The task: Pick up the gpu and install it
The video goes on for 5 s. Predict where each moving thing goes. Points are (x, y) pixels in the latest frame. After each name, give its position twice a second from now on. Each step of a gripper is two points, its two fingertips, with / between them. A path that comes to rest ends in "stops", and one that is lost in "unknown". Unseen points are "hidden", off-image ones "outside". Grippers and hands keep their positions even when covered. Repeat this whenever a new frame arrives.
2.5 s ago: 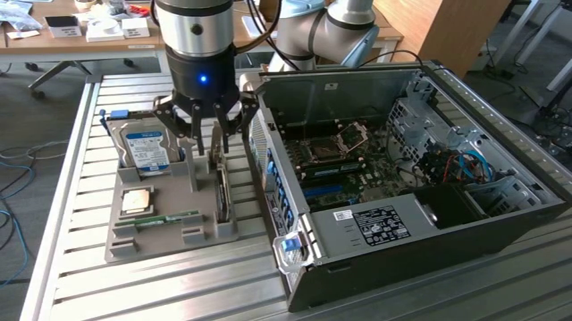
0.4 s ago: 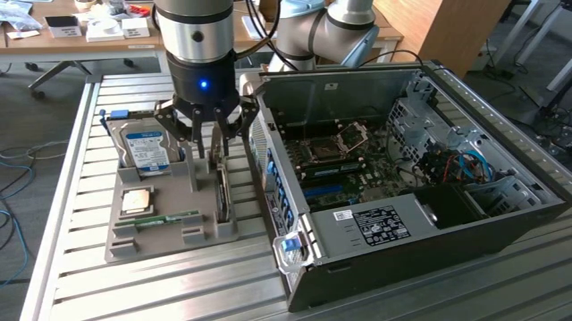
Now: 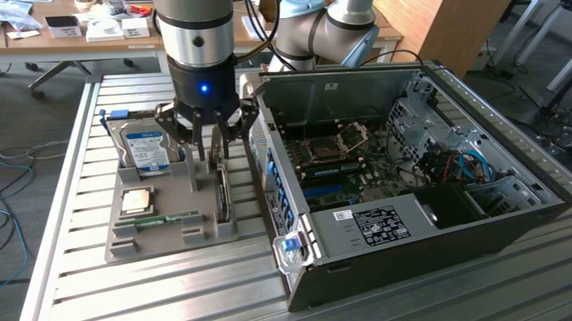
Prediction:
gripper: (225, 155)/(203, 157) (225, 156)/(203, 158) (225, 158)/(204, 160) (225, 160)/(204, 162) (226, 160)/(205, 162) (226, 160)/(205, 162) (226, 161)/(205, 163) (228, 161)/(207, 163) (228, 165)/(208, 167) stops

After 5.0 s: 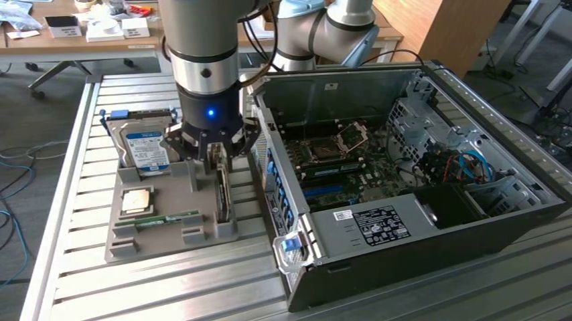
gripper: (229, 168)/(208, 171) (229, 171)/(209, 173) (229, 174)/(209, 176) (229, 174)/(209, 177) (229, 176)/(209, 178) (229, 176)/(210, 179) (230, 177)/(210, 179) stops

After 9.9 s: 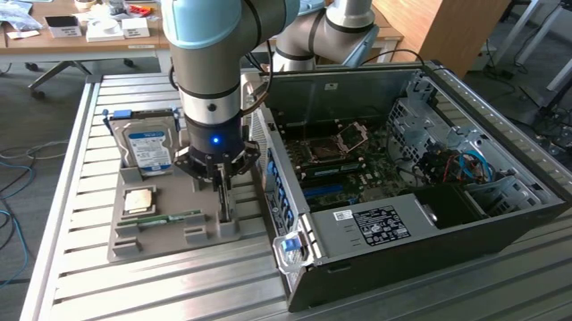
graphics card: (223, 180) (223, 180) (223, 180) (223, 180) (223, 180) (223, 180) (222, 178) (222, 177) (222, 175) (222, 173) (221, 166)
gripper: (229, 186)/(215, 187) (227, 186)/(217, 187) (227, 186)/(217, 187) (227, 186)/(217, 187) (227, 186)/(217, 187) (227, 186)/(217, 187) (227, 186)/(217, 187) (227, 185)/(217, 186) (226, 182)/(217, 183) (226, 178)/(216, 179) (226, 172)/(215, 173)

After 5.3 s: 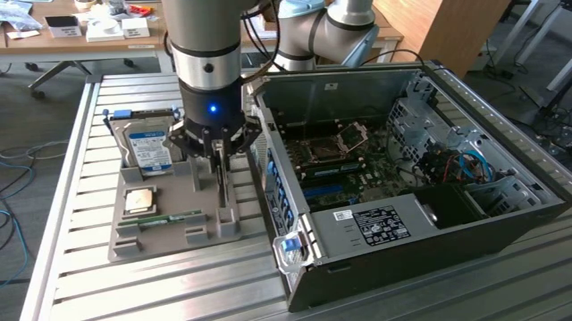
graphics card: (221, 161) (220, 153) (219, 144) (218, 135) (217, 125) (217, 115) (217, 110) (217, 108) (217, 105) stops
gripper: (225, 167)/(215, 169) (225, 159)/(214, 160) (224, 149)/(213, 150) (224, 139)/(212, 140) (223, 128)/(211, 129) (222, 118)/(210, 119) (222, 111)/(209, 112) (222, 106)/(209, 107) stops

